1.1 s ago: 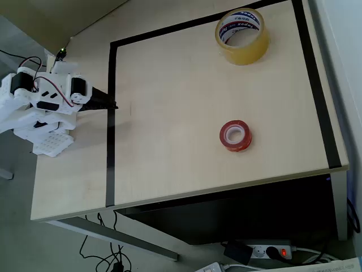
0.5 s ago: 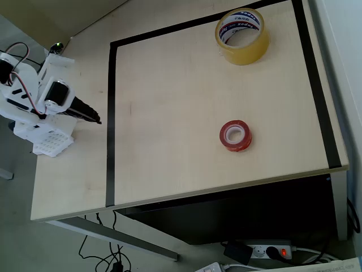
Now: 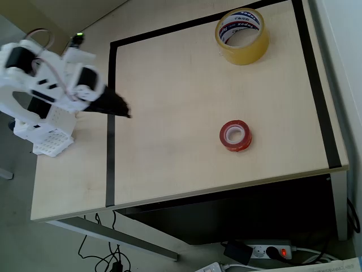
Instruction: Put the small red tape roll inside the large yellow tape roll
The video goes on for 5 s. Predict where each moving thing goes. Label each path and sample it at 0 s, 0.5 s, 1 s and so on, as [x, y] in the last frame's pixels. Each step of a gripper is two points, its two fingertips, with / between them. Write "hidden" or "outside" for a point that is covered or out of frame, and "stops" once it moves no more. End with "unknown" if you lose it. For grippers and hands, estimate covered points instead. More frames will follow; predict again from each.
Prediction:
small red tape roll: [236, 135] [236, 135] [236, 135] [236, 135] [225, 139] [214, 141] [213, 141] [213, 141] [212, 140] [209, 136] [204, 98]
gripper: [130, 114]/[130, 114] [193, 122]/[193, 122] [223, 123]/[223, 123] [229, 130]/[229, 130] [223, 137]/[223, 137] [207, 132]/[207, 132] [193, 114]/[198, 111] [179, 128]/[194, 124] [184, 142]/[205, 138] [189, 143]/[199, 141] [200, 106]/[203, 104]

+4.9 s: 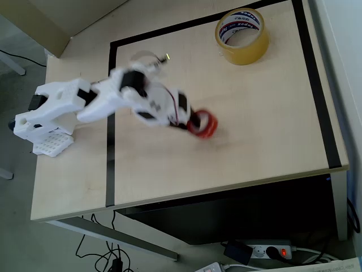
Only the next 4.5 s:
small red tape roll: [203, 124] [208, 28] [226, 17] [238, 31] [243, 36] stops
gripper: [192, 132]/[197, 131] [209, 30]/[211, 25] [229, 30]/[231, 25] [230, 33]/[232, 26] [224, 42]/[230, 30] [180, 54]/[180, 54] [106, 44]/[106, 44] [105, 91]/[105, 91] [115, 112]/[115, 112] [115, 108]/[115, 108]

